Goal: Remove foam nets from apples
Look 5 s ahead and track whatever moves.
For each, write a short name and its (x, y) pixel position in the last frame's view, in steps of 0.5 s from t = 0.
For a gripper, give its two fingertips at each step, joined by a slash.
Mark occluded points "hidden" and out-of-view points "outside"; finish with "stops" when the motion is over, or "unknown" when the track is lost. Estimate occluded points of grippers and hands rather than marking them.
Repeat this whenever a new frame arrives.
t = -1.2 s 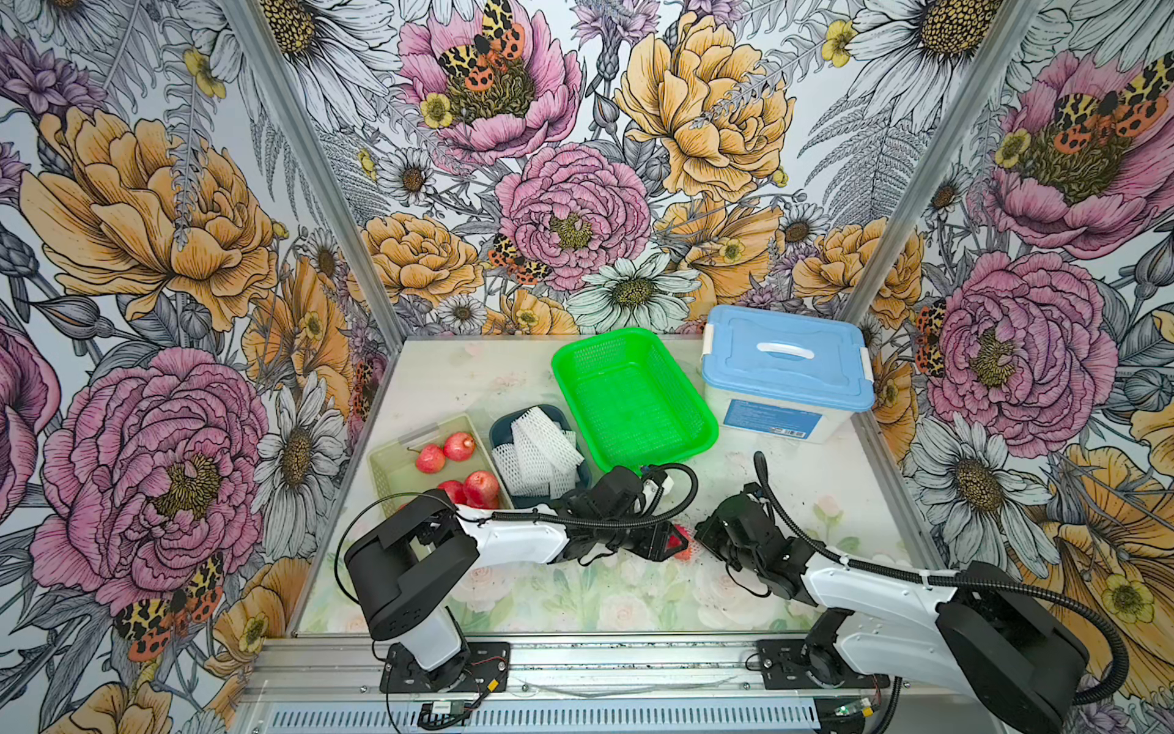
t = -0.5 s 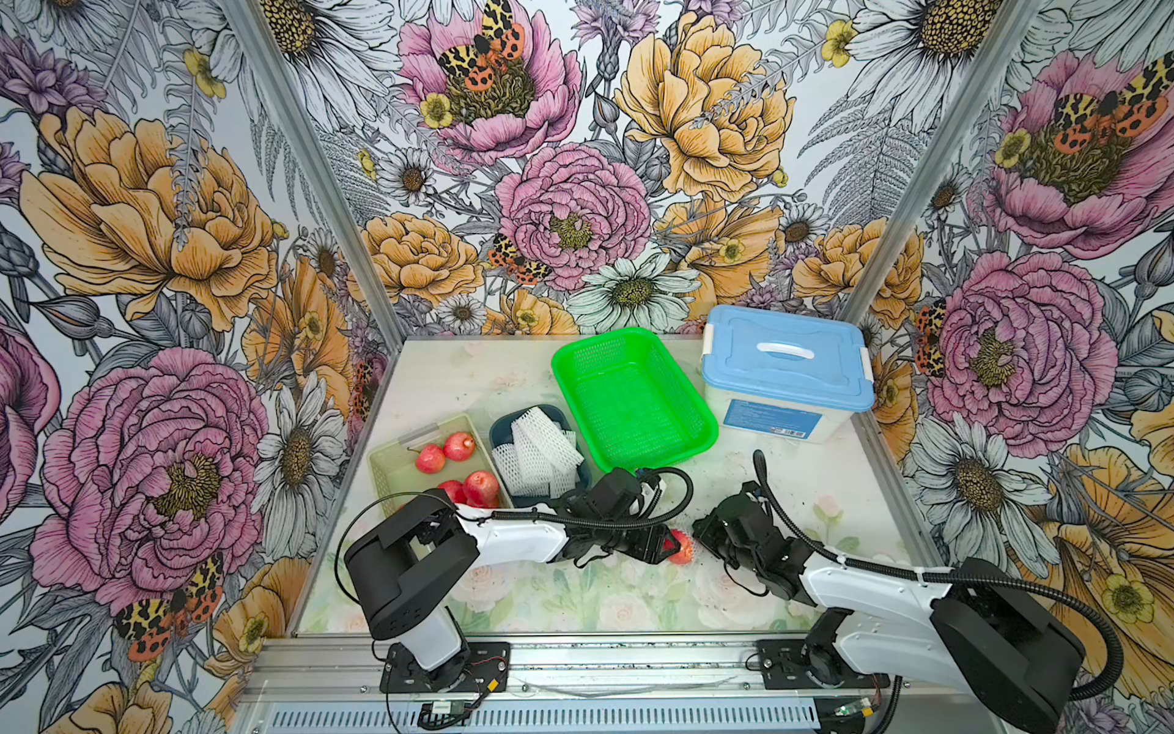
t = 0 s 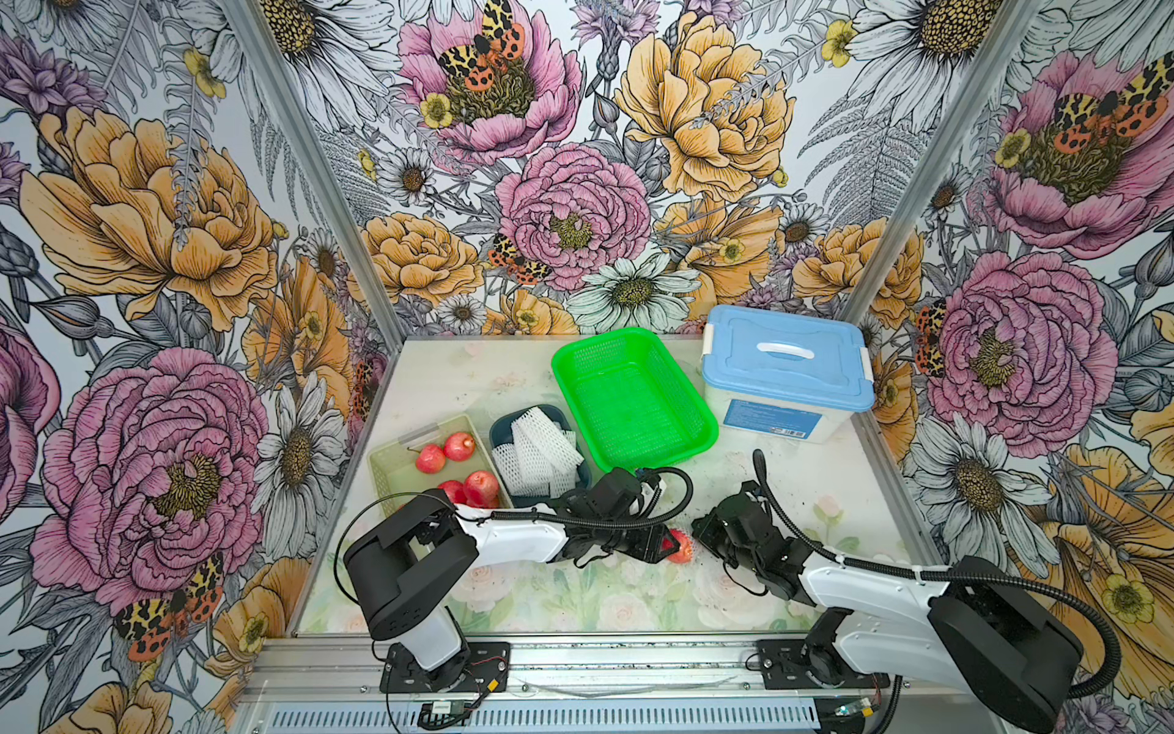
red apple: (675, 547) (675, 547) (678, 548) (677, 547) (673, 543) (655, 531) (595, 484) (498, 481) (481, 493) stops
white foam net: (692, 547) (692, 547) (693, 547) (693, 547) (692, 545) (689, 539) (689, 535) (649, 486) (580, 457) (546, 468) (541, 486)
robot's left gripper: (660, 541)/(678, 548) (662, 539)/(681, 547) (661, 545)/(684, 553) (665, 539)/(689, 547) (665, 536)/(685, 543) (646, 523)/(666, 531) (598, 486)/(618, 489) (459, 471)/(483, 455) (408, 490)/(432, 465) (430, 472)/(465, 440) (432, 457)/(463, 426)
robot's right gripper: (694, 524)/(695, 525) (693, 522)/(694, 523) (693, 522)/(694, 523) (690, 523)/(692, 524) (690, 519)/(691, 520) (695, 509)/(696, 510) (696, 507)/(697, 507) (655, 459)/(656, 459) (568, 425)/(569, 425) (534, 439)/(536, 439) (524, 463)/(525, 462)

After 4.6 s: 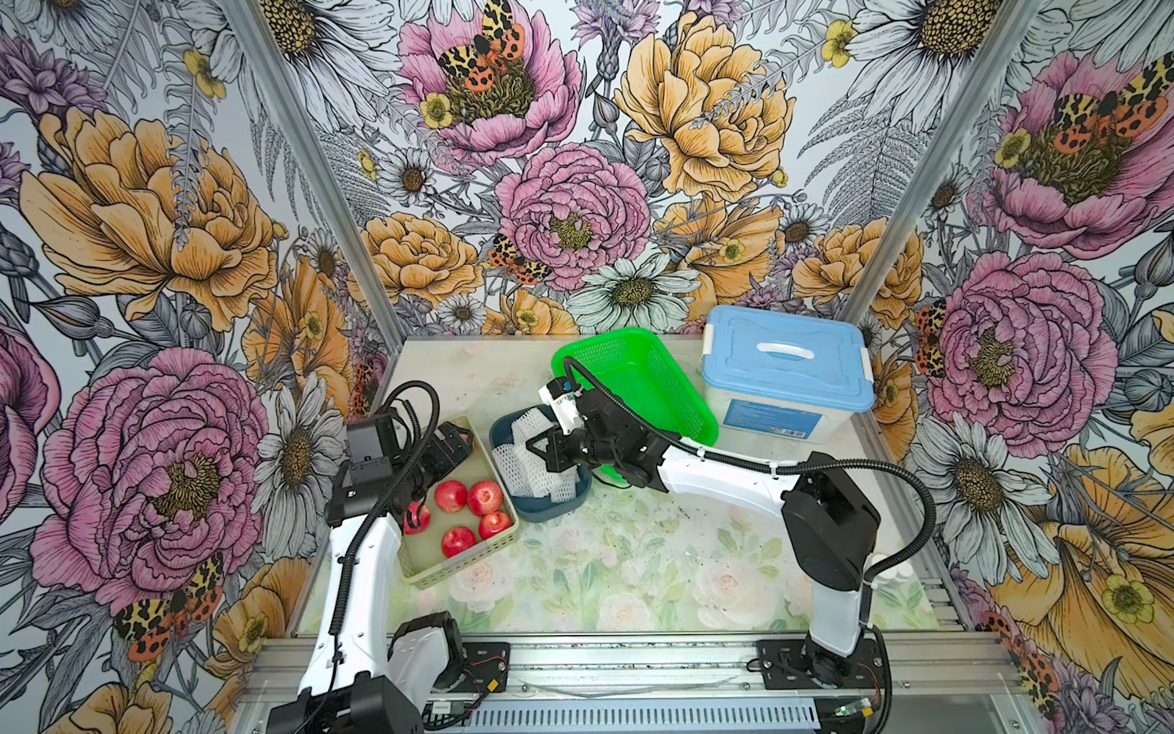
robot's left gripper: (436, 465)/(470, 434) (431, 457)/(462, 426) (434, 456)/(464, 426) (434, 456)/(464, 426) (446, 453)/(474, 426) (488, 448)/(505, 431) (507, 438)/(517, 428) (515, 449)/(526, 437) (508, 453)/(522, 438) (438, 446)/(466, 416) (392, 430)/(439, 405)
robot's right gripper: (529, 443)/(530, 443) (522, 464)/(529, 460) (513, 460)/(532, 448) (500, 442)/(540, 416) (489, 454)/(524, 425) (503, 450)/(532, 430) (504, 451)/(531, 433) (506, 440)/(532, 421) (514, 433)/(540, 416) (613, 434)/(652, 419) (752, 443)/(805, 444)

